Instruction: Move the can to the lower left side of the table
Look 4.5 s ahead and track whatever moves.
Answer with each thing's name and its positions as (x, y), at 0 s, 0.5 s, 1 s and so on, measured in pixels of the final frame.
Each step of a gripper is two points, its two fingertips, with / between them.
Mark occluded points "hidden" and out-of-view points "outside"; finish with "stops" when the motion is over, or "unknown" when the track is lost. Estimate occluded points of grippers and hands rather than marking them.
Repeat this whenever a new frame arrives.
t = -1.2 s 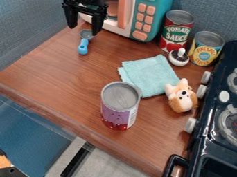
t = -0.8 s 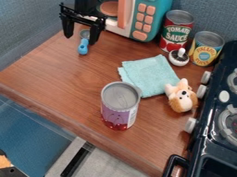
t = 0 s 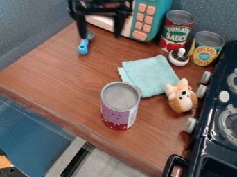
purple cherry can: (120, 106) (120, 106) (120, 106) (120, 106) (120, 106) (94, 93) (68, 79) (45, 63) (40, 56) (38, 51)
black robot gripper: (84, 39)/(117, 37) (127, 80)/(160, 74) (151, 110)/(183, 99) (147, 130)/(177, 116) (123, 129)/(150, 114) (97, 113)/(122, 98) (72, 97)/(95, 82) (50, 79)/(71, 66) (50, 67)/(71, 53) (53, 58)/(75, 45)

